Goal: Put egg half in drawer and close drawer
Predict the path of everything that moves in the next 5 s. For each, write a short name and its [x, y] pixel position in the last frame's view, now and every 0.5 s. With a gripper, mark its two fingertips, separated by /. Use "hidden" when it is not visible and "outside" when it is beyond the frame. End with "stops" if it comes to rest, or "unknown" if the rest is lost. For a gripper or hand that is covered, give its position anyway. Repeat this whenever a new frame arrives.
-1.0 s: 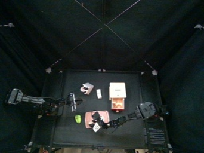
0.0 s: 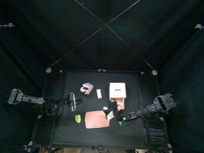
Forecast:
white egg half: [106, 109] [116, 103] [118, 103] [117, 103] [115, 103] stops
left gripper: [83, 100]/[83, 101] [83, 100]/[83, 101] [84, 100]/[84, 101] [84, 100]/[84, 101] [84, 100]/[84, 101] [85, 100]/[85, 101] [85, 100]/[85, 101] [85, 99]/[85, 100] [86, 99]/[86, 100] [88, 96]/[88, 97] [95, 92]/[94, 94]
right gripper: [104, 110]/[107, 107] [114, 104]/[118, 102] [116, 105]/[120, 102] [116, 106]/[120, 102] [116, 106]/[120, 102] [116, 106]/[120, 102] [115, 106]/[120, 102] [115, 106]/[120, 102] [115, 105]/[120, 102] [116, 105]/[118, 104] [117, 107]/[118, 106]

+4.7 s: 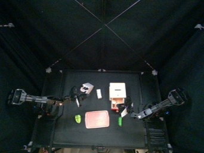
wooden drawer with red front: [118, 104] [118, 104] [118, 104] [118, 104] [118, 104] [118, 104] [118, 104] [117, 101] [117, 98] [117, 95] [117, 95]
left gripper: [89, 95]/[89, 96] [98, 91]/[98, 92] [107, 87]/[107, 88] [111, 85]/[111, 86] [112, 85]/[111, 86] [112, 85]/[111, 86] [111, 84]/[110, 85] stops
right gripper: [116, 105]/[117, 104] [117, 108]/[118, 107] [118, 111]/[119, 110] [118, 112]/[119, 111] [117, 112]/[118, 111] [116, 111]/[117, 111] [116, 111]/[117, 110] [116, 108]/[117, 108] [116, 105]/[117, 104] [116, 101]/[117, 100] [116, 101]/[117, 100]

